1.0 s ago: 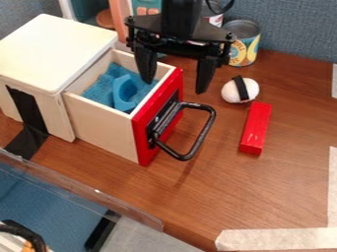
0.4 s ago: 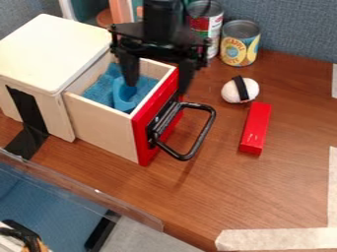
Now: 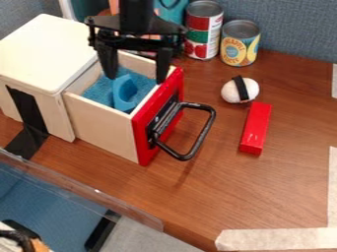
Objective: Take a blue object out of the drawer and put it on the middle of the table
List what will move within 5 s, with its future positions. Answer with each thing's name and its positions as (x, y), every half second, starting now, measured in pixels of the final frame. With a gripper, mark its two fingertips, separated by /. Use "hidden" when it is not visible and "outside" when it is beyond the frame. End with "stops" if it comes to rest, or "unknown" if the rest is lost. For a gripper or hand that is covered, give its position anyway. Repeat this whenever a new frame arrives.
blue arch block: (125, 94) (125, 94) (125, 94) (125, 94) (125, 94) (125, 94) (125, 93) (124, 92) (149, 80) (205, 91) (257, 137)
wooden drawer with red front: (129, 107) (129, 107) (129, 107) (129, 107) (129, 107) (129, 107) (129, 107) (129, 107) (139, 110) stops
black robot gripper: (111, 79)/(160, 83) (102, 81)/(147, 84) (96, 80)/(140, 82) (94, 87)/(136, 87) (96, 94)/(137, 94) (100, 95)/(135, 94) (104, 94)/(132, 92) (104, 95)/(128, 92) (121, 77)/(146, 73) (174, 85)/(202, 85) (227, 125)/(256, 132)

